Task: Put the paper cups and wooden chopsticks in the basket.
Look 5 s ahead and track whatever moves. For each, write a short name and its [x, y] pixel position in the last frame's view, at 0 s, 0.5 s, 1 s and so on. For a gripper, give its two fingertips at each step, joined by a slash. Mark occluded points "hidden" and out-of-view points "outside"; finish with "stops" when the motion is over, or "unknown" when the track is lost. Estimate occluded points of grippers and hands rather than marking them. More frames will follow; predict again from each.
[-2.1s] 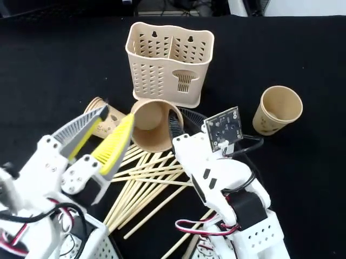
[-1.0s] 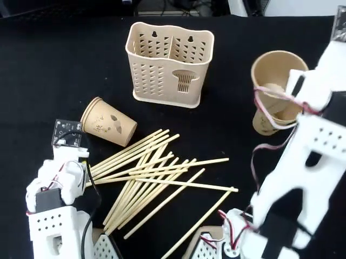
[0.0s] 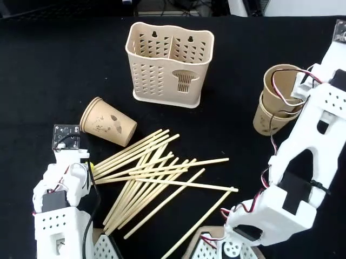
brown paper cup: [282, 91] [279, 106] stops
nested pair of paper cups: [108, 122] [108, 122] [108, 122] [108, 122] [108, 122] [110, 122] [118, 123] [121, 126] [112, 113] [103, 102] [99, 97]
left gripper: [85, 166]/[91, 166] [85, 166]/[91, 166] [81, 162]/[87, 161] [70, 133]/[79, 132] [79, 108]/[86, 114] [102, 99]/[101, 118] [109, 100]/[110, 135] [111, 106]/[112, 140] [110, 109]/[106, 131] [103, 105]/[104, 120] [92, 97]/[98, 109]
right gripper: [297, 89]/[304, 91] [295, 91]/[311, 92] [282, 84]/[299, 85] [250, 95]/[269, 92] [228, 117]/[246, 111] [222, 133]/[238, 128] [222, 133]/[238, 128] [222, 133]/[238, 128] [221, 133]/[237, 128] [220, 135]/[236, 129] [219, 137]/[235, 131]

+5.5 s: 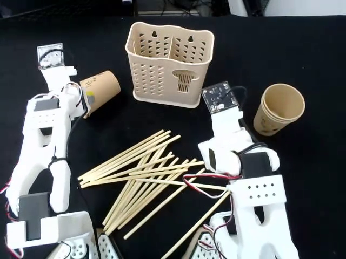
nested pair of paper cups: [94, 93] [89, 88] [85, 84] [67, 91] [79, 108] [97, 128] [98, 122] [90, 124] [83, 129] [90, 130] [101, 130]
left gripper: [81, 90]/[93, 98] [80, 90]/[92, 96] [79, 91]/[91, 94] [72, 95]/[85, 97] [86, 107]/[94, 115] [106, 121]/[107, 137] [105, 115]/[104, 131] [99, 112]/[98, 139] [98, 106]/[100, 122] [94, 113]/[98, 123] [90, 124]/[95, 131]
right gripper: [217, 139]/[234, 133] [217, 139]/[234, 133] [217, 139]/[234, 133] [217, 139]/[234, 133] [225, 136]/[242, 132] [235, 133]/[252, 130] [238, 132]/[255, 129] [236, 132]/[253, 129] [232, 131]/[250, 129] [214, 137]/[230, 133] [192, 145]/[207, 138]

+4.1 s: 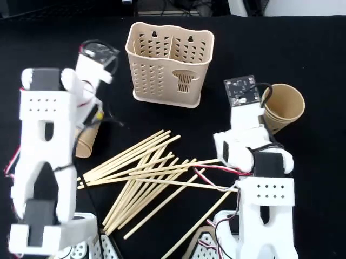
nested pair of paper cups: [82, 130] [92, 130] [103, 130] [113, 129] [118, 127] [120, 127] [120, 127] [120, 127] [147, 119] [191, 106] [236, 92]
left gripper: [98, 105]/[101, 117] [93, 115]/[97, 124] [89, 126]/[94, 132] [87, 135]/[93, 139] [94, 139]/[100, 141] [97, 140]/[103, 141] [97, 140]/[103, 141] [97, 140]/[103, 141] [95, 140]/[101, 141] [92, 140]/[98, 141] [89, 140]/[95, 141]
right gripper: [231, 131]/[249, 128] [210, 139]/[226, 134] [188, 146]/[203, 139] [167, 152]/[180, 142] [148, 149]/[161, 137] [134, 150]/[149, 132] [127, 150]/[142, 133] [127, 143]/[139, 133] [158, 127]/[167, 120] [206, 105]/[215, 101] [254, 84]/[263, 81]

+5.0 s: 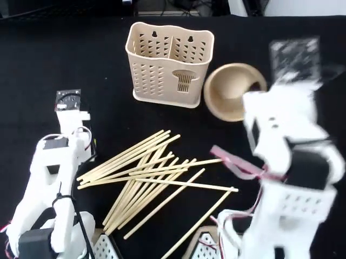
nested pair of paper cups: [236, 92] [256, 90] [276, 88] [290, 89] [284, 102] [282, 104] stops
right gripper: [254, 84]/[263, 81] [273, 84]/[281, 83] [293, 84]/[300, 85] [307, 86]/[314, 88] [302, 93]/[314, 95] [300, 94]/[316, 97] [292, 97]/[310, 100] [276, 106]/[296, 107] [276, 105]/[296, 107] [294, 91]/[313, 94] [290, 104]/[307, 107]

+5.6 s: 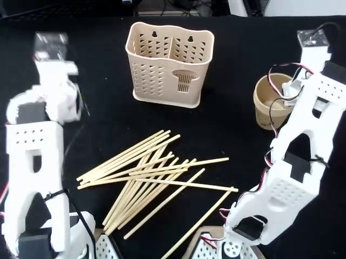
brown paper cup: [275, 104] [279, 91] [279, 87] [277, 88] [277, 88] [277, 88] [269, 81] [224, 72] [182, 80] [169, 90] [164, 92]
nested pair of paper cups: [275, 100] [280, 88] [280, 84] [278, 85] [278, 85] [278, 85] [269, 78] [225, 70] [183, 79] [170, 87] [164, 88]
brown paper cup: [274, 106] [278, 94] [278, 90] [277, 91] [277, 91] [277, 91] [268, 84] [224, 73] [182, 82] [169, 91] [164, 94]
beige plastic basket: [169, 65] [169, 65] [169, 65] [168, 68] [165, 77] [162, 85] [150, 96] [145, 98] stops
left gripper: [71, 93]/[79, 94] [98, 52]/[113, 53] [117, 40]/[136, 40] [124, 49]/[142, 50] [121, 62]/[133, 63] [118, 75]/[124, 76] [104, 82]/[110, 83] [99, 85]/[105, 86] [100, 88]/[106, 89] stops
right gripper: [287, 103]/[294, 104] [293, 91]/[300, 93] [294, 87]/[300, 89] [292, 88]/[298, 90] [292, 88]/[298, 90] [292, 88]/[298, 90] [283, 80]/[289, 81] [242, 62]/[251, 60] [200, 73]/[208, 70] [184, 86]/[192, 83] [187, 70]/[210, 66]

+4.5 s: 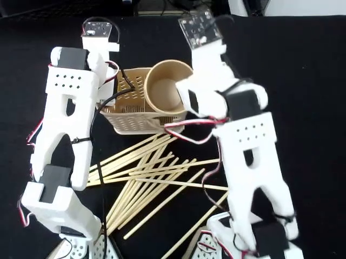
nested pair of paper cups: [170, 87] [164, 88] [165, 82] [166, 78] stops
pile of wooden chopsticks: [143, 178] [143, 178] [143, 178] [143, 178] [143, 178] [143, 178] [143, 178] [142, 178] [137, 175] [134, 174] [134, 174]
left gripper: [101, 90]/[106, 90] [101, 90]/[106, 90] [100, 80]/[114, 80] [96, 67]/[117, 64] [79, 52]/[98, 50] [96, 143]/[102, 153] [93, 150]/[100, 155] [84, 154]/[90, 155] [81, 153]/[86, 154] stops
right gripper: [184, 86]/[192, 83] [187, 70]/[210, 66] [200, 80]/[222, 76] [215, 86]/[237, 83] [226, 103]/[249, 100] [218, 135]/[240, 133] [209, 170]/[216, 156] [197, 191]/[194, 166] [188, 187]/[184, 164] [180, 187]/[176, 165] [198, 188]/[195, 166]

